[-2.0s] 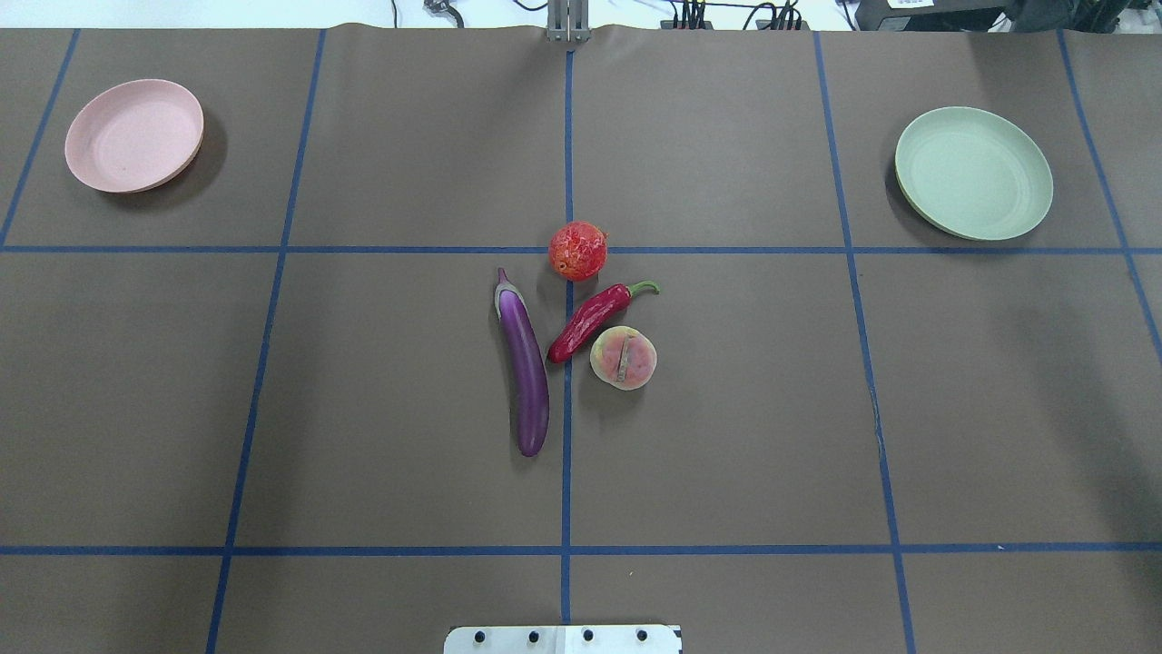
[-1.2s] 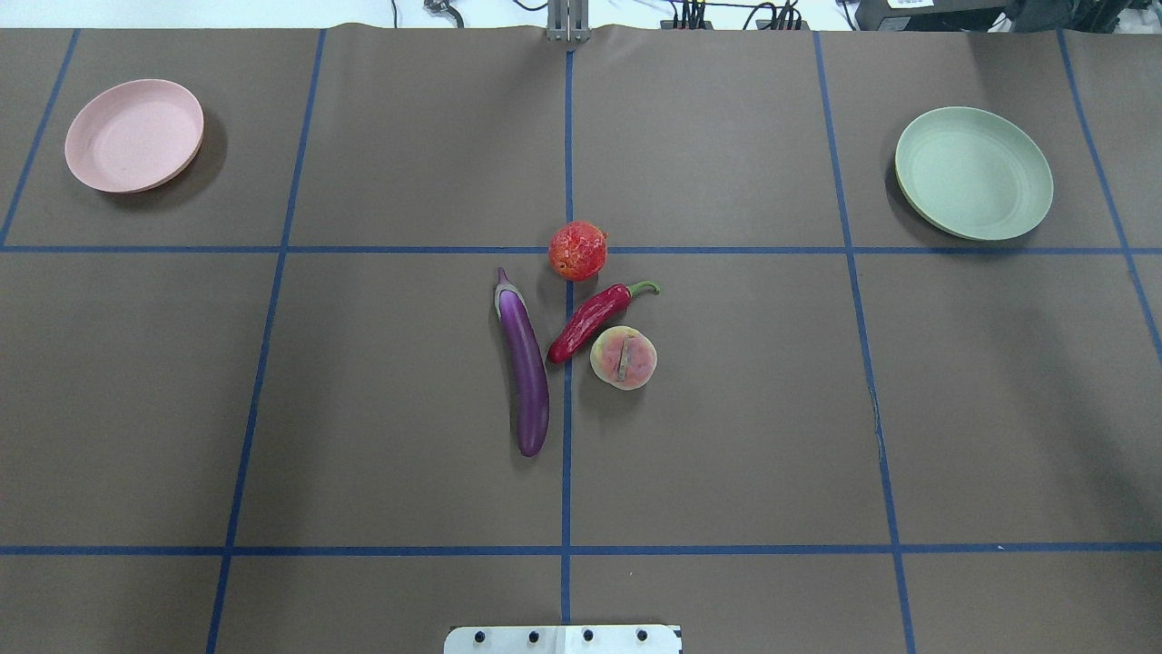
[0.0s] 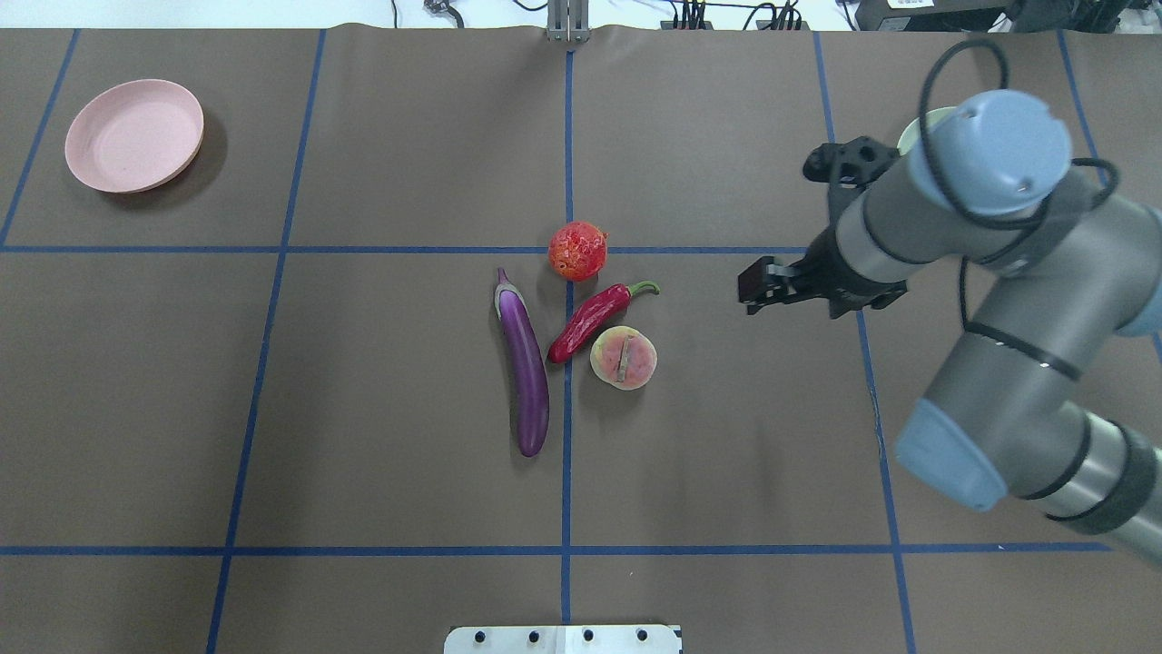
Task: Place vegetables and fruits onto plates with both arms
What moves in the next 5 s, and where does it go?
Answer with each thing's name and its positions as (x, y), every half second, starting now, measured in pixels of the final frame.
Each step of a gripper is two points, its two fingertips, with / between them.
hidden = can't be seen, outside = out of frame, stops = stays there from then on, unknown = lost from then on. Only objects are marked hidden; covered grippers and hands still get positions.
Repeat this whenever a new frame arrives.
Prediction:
peach: (623, 358) (623, 358) (623, 358) (623, 358) (630, 345) (654, 307) (810, 194) (924, 156) (947, 178) (971, 200) (975, 205)
robot's right gripper: (756, 305)/(831, 308) (618, 337)/(690, 343) (592, 346)/(660, 353) (589, 352)/(656, 357) (590, 346)/(653, 350) (623, 296)/(684, 300) (769, 198)/(828, 190) (888, 158)/(940, 149) (933, 178)/(985, 170) (933, 164)/(988, 155) (861, 151)/(919, 143)

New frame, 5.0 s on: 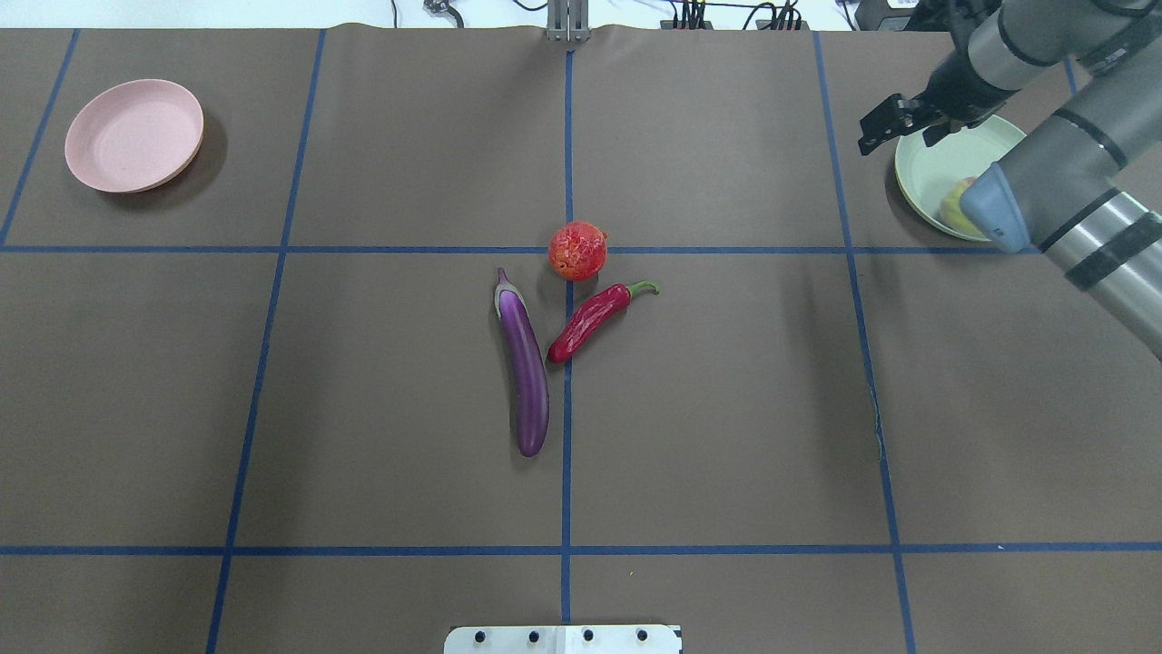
red pomegranate: (577, 251) (577, 251) (577, 251) (577, 251) (577, 251) (588, 232) (599, 214) (646, 174) (819, 128) (929, 135) (931, 171)
robot's right gripper: (861, 151)/(919, 143) (702, 185)/(761, 174) (565, 230)/(630, 217) (538, 249)/(600, 227) (548, 259)/(608, 233) (552, 266)/(610, 240) (555, 257)/(603, 235) (628, 187)/(674, 162) (820, 141)/(855, 109) (931, 150)/(961, 114) (914, 147)/(958, 116)

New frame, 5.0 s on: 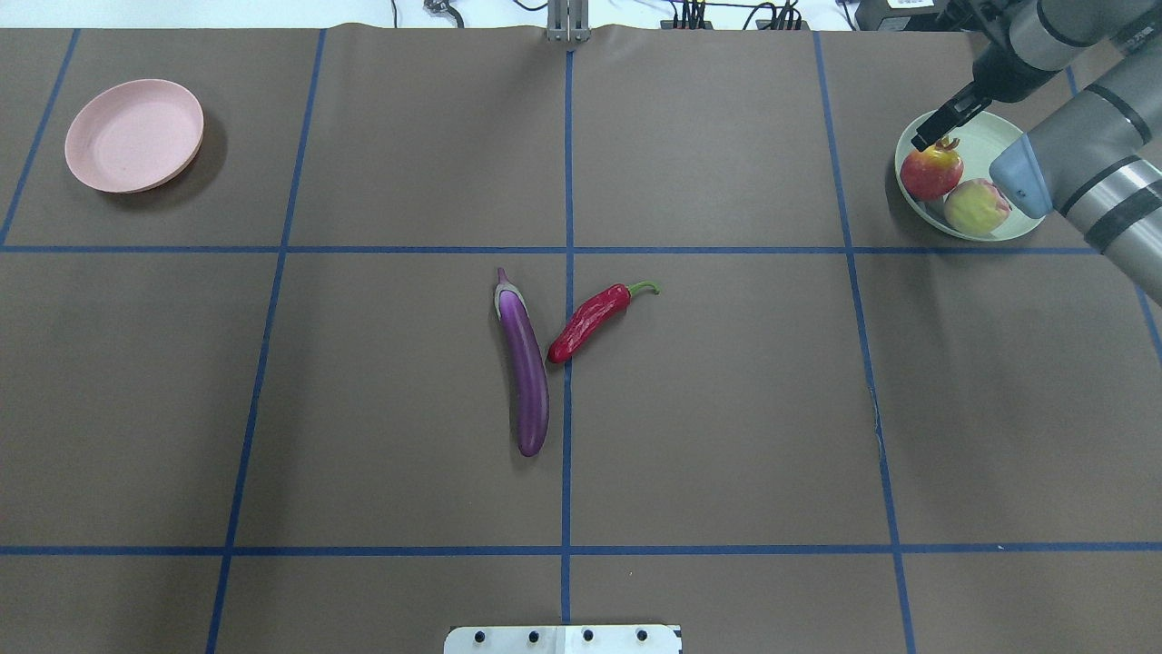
purple eggplant: (525, 363) (525, 363) (525, 363) (525, 363) (525, 363) (525, 363) (525, 363) (514, 332) (419, 213) (279, 162) (138, 111)
robot's left gripper: outside outside outside (133, 217)/(202, 227) (346, 303)/(415, 298) (467, 375)/(534, 363) (496, 402)/(552, 394) (501, 359)/(529, 357) (410, 247)/(438, 250) (232, 164)/(256, 174) (113, 135)/(136, 149)
robot's right gripper: (914, 147)/(958, 116) (921, 135)/(972, 115) (1035, 140)/(1088, 132) (1153, 227)/outside outside stops

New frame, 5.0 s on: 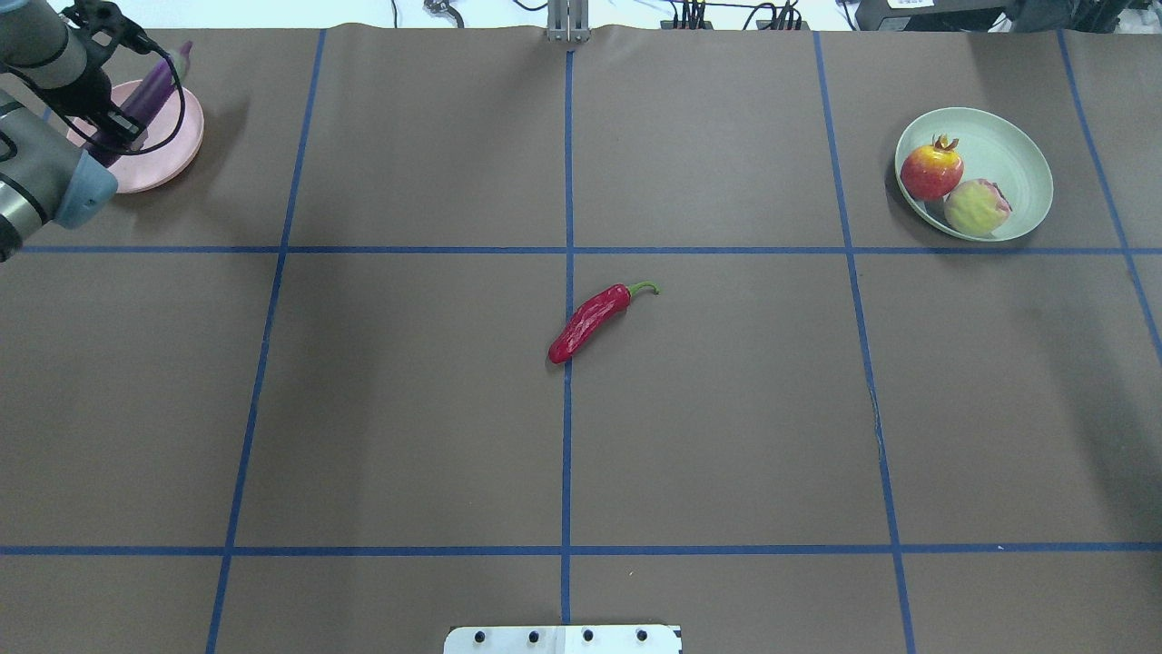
red chili pepper: (596, 320) (596, 320) (596, 320) (596, 320) (596, 320) (594, 319) (574, 292) (522, 215) (378, 148) (212, 104) (98, 96)
robot's left gripper: (113, 135)/(136, 149) (78, 106)/(135, 138) (185, 118)/(250, 132) (430, 241)/(492, 246) (547, 290)/(610, 304) (571, 296)/(628, 314) (581, 291)/(608, 300) (542, 217)/(564, 220) (377, 132)/(397, 137) (194, 80)/(214, 88) (100, 77)/(119, 87)

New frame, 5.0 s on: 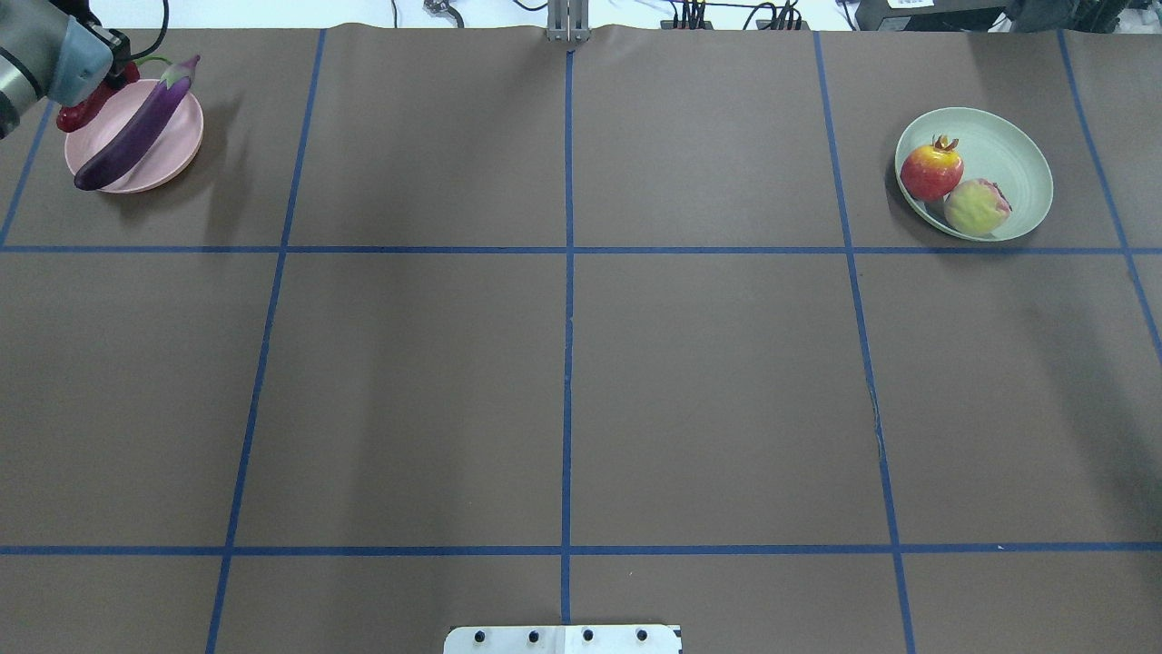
red chili pepper: (98, 96) (90, 117) (94, 127) stops
robot's left gripper: (100, 77)/(119, 87) (81, 92)/(109, 104) (66, 70)/(127, 96) (36, 74)/(100, 99) outside outside outside outside outside outside outside

